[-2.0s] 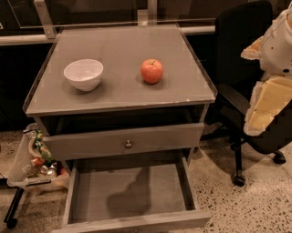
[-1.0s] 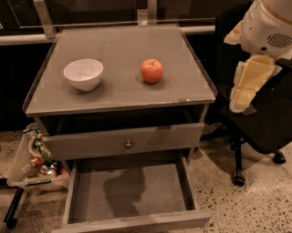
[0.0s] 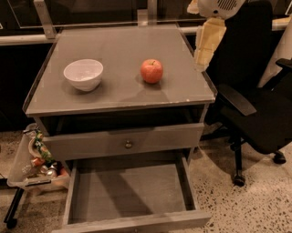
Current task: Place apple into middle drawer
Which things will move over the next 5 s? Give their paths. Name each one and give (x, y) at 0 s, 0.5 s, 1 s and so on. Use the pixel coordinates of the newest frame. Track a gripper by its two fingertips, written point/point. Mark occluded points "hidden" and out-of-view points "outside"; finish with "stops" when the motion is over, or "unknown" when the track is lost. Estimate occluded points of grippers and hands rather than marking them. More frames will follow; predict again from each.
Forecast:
red apple: (151, 71) (151, 71) (151, 71) (151, 71) (151, 71) (151, 71) (151, 71) (151, 71) (151, 70) (153, 67) (158, 58)
robot gripper with yellow fingers: (200, 69)/(188, 11) (181, 68)/(168, 18) (158, 71)/(145, 27) (155, 75)/(141, 33) (153, 86)/(140, 50) (154, 86)/(142, 49) (160, 86)/(148, 48) (157, 83)/(148, 55) (155, 80)/(149, 61) (156, 77)/(151, 57) (160, 70)/(156, 48)

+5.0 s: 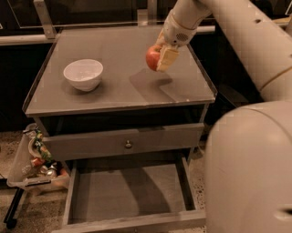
red apple: (158, 58) (174, 56) (181, 69) (183, 88) (185, 107) (179, 125) (174, 143) (158, 164) (152, 172) (149, 177) (143, 187)
robot gripper with yellow fingers: (160, 70)/(156, 48) (174, 72)/(173, 45) (180, 85)/(180, 57) (182, 104)/(183, 76) (184, 123)/(185, 95) (178, 140)/(179, 114) (172, 158)/(174, 134) (156, 179)/(159, 156) (150, 185)/(153, 163) (146, 190)/(150, 169) (140, 198)/(145, 179)

